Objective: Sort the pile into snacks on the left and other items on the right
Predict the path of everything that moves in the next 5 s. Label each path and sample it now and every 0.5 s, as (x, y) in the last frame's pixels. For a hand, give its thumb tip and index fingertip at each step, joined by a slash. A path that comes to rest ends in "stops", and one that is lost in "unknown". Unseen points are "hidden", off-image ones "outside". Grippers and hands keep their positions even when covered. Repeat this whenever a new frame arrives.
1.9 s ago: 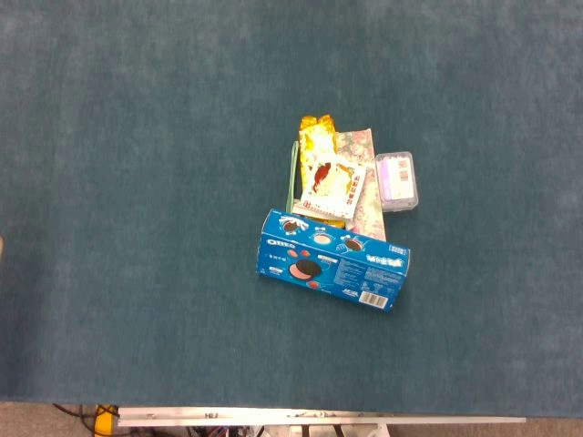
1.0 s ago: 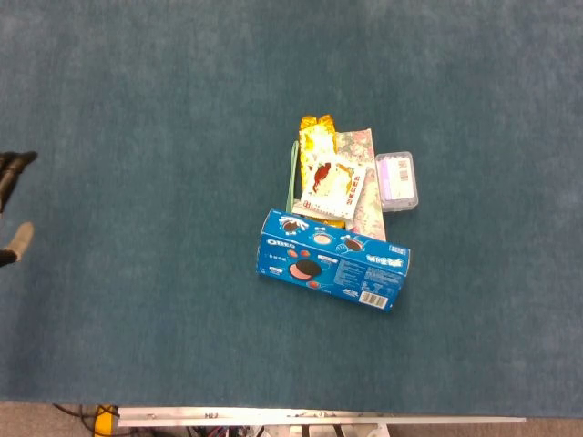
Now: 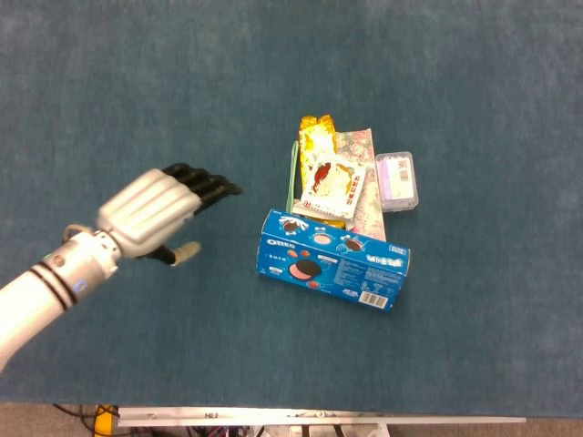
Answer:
blue Oreo box: (332, 259) (332, 259) (332, 259) (332, 263) (330, 269) (327, 277) (326, 279) (328, 282) (297, 261) (235, 233) (192, 192)
gold foil snack pack: (322, 177) (322, 177) (322, 177) (322, 177) (322, 177) (322, 177) (322, 177) (322, 177) (322, 177) (316, 170) (307, 149)
white pastry packet: (332, 187) (332, 187) (332, 187) (332, 187) (332, 187) (332, 187) (332, 187) (332, 187) (332, 187) (322, 182) (303, 160)
light green brush: (293, 189) (293, 189) (293, 189) (293, 189) (293, 189) (293, 189) (293, 189) (293, 189) (293, 189) (283, 175) (270, 149)
left robot hand: (199, 246)/(240, 191) (240, 251)/(291, 196) (258, 252)/(309, 198) (261, 260)/(309, 211) (263, 266)/(306, 225) (252, 277)/(296, 236) (261, 288)/(306, 241) (280, 290)/(310, 251) (254, 272)/(280, 233) (193, 247)/(217, 205) (153, 213)/(169, 170)

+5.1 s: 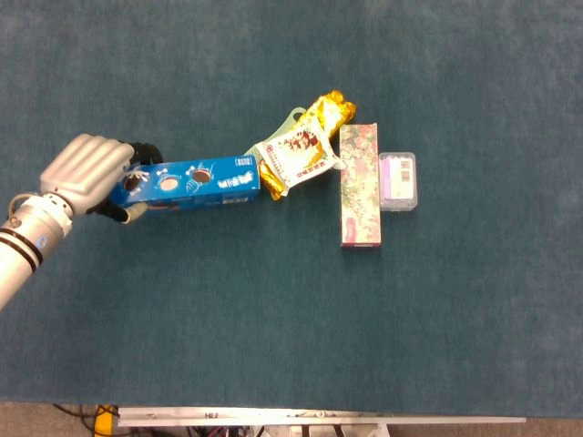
blue Oreo box: (185, 184) (170, 194) (154, 206) (174, 229) (173, 236) stops
gold foil snack pack: (305, 145) (305, 145) (305, 145) (305, 145) (305, 145) (305, 145) (305, 145) (305, 145) (305, 145) (305, 145) (288, 142)
white pastry packet: (299, 155) (299, 155) (299, 155) (299, 155) (299, 155) (299, 155) (299, 155) (299, 155) (299, 155) (298, 156) (271, 161)
light green brush: (268, 144) (268, 144) (268, 144) (268, 144) (268, 144) (268, 144) (268, 144) (268, 144) (268, 144) (268, 144) (255, 138)
left robot hand: (146, 206)/(160, 162) (135, 216)/(149, 172) (118, 227)/(131, 183) (137, 246)/(154, 202) (133, 233)/(161, 171) (172, 210)/(206, 140) (244, 197)/(289, 132) (271, 189)/(317, 125) (297, 193)/(346, 137) (305, 195)/(351, 145) (280, 194)/(313, 150)

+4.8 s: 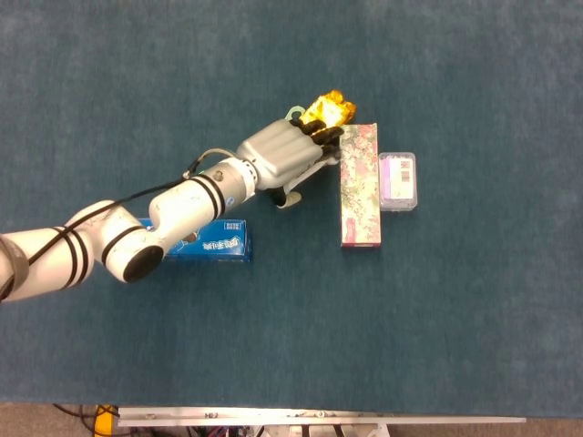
gold foil snack pack: (305, 145) (262, 137) (221, 140) (200, 146) (200, 146) (200, 146) (200, 146) (200, 146) (200, 146) (209, 177) (215, 192)
white pastry packet: (297, 157) (233, 166) (186, 175) (170, 180) (170, 179) (170, 179) (170, 179) (170, 179) (170, 179) (162, 185) (158, 186)
light green brush: (268, 144) (236, 130) (211, 119) (201, 114) stops
left robot hand: (300, 196)/(337, 150) (249, 191)/(276, 150) (207, 196)/(229, 155) (191, 202)/(221, 149) (180, 176)/(213, 105) (180, 166)/(207, 92) (245, 136)/(240, 99) (236, 107)/(221, 91) (220, 123)/(204, 114) (237, 164)/(224, 156) (236, 182)/(227, 164)

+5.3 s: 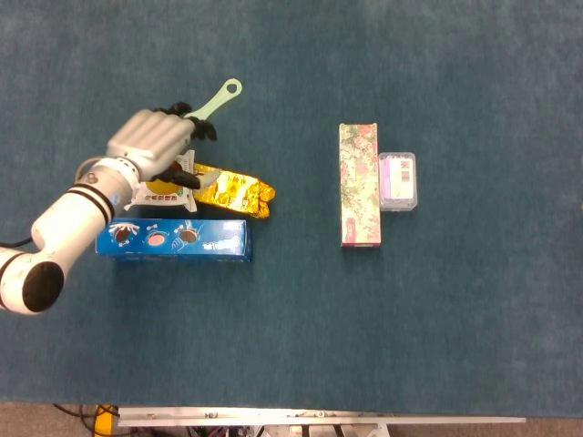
light green brush: (201, 114) (201, 114) (201, 114) (201, 114) (201, 114) (201, 114) (205, 116) (221, 124) (227, 127) (228, 127) (236, 129)
left robot hand: (219, 172)/(214, 138) (182, 153)/(190, 114) (217, 132)/(206, 100) (203, 142)/(201, 96) (226, 110)/(201, 108) (209, 121)/(182, 121) (211, 137)/(183, 135) (237, 153)/(212, 151) (244, 161)/(222, 148) (228, 167)/(206, 140) (253, 174)/(232, 149)

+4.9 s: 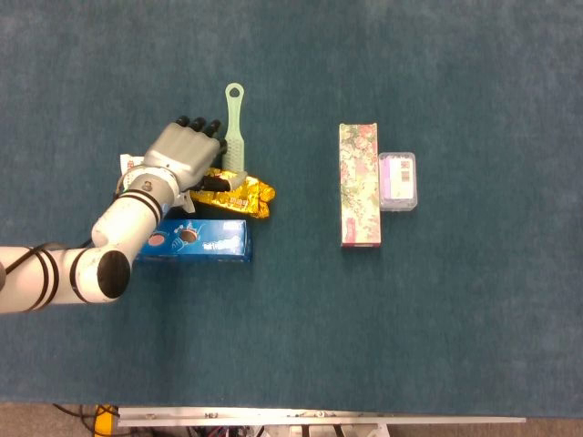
pink floral box: (360, 185) (360, 185) (360, 185) (360, 185) (360, 185) (360, 185) (360, 185) (394, 185) (423, 187) (414, 183) (414, 183)
small clear plastic case: (398, 181) (398, 181) (398, 181) (398, 181) (398, 181) (398, 181) (398, 181) (431, 185) (465, 188) stops
left robot hand: (245, 174)/(224, 148) (283, 177)/(265, 154) (263, 146)/(248, 117) (173, 127)/(162, 87) (117, 142)/(107, 100) (91, 154)/(82, 114) (77, 160)/(67, 122) (93, 163)/(84, 124) (102, 163)/(95, 125) (134, 166)/(127, 133) (200, 184)/(191, 156)
right robot hand: outside outside (571, 206)/(564, 160) (501, 221)/(464, 168) (427, 234)/(372, 172) (374, 233)/(319, 168) (350, 229)/(296, 168) (389, 226)/(336, 161) (424, 220)/(376, 151) (422, 194)/(384, 111) (464, 171)/(439, 74)

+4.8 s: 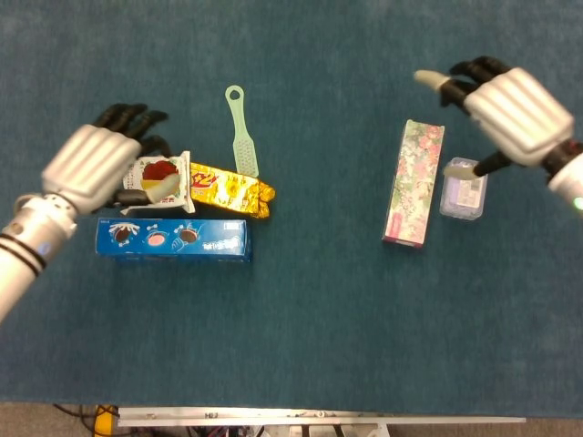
light green brush: (241, 131) (241, 131) (241, 131) (242, 131) (247, 134) (250, 136) (252, 137) (262, 141) (265, 142) stops
left robot hand: (177, 177)/(169, 153) (234, 194)/(223, 159) (242, 189)/(227, 154) (251, 185)/(234, 152) (282, 192)/(268, 160) (270, 186)/(256, 152) (263, 186)/(248, 150) (288, 195)/(274, 159) (293, 187)/(279, 152) (276, 188)/(260, 151) (308, 202)/(294, 165)
right robot hand: (445, 170)/(416, 75) (492, 173)/(474, 73) (507, 174)/(491, 75) (521, 175)/(508, 76) (528, 172)/(517, 71) (532, 170)/(524, 70) (536, 171)/(530, 70) (542, 171)/(537, 69) (547, 170)/(544, 68) (545, 172)/(543, 70) (550, 172)/(549, 70)

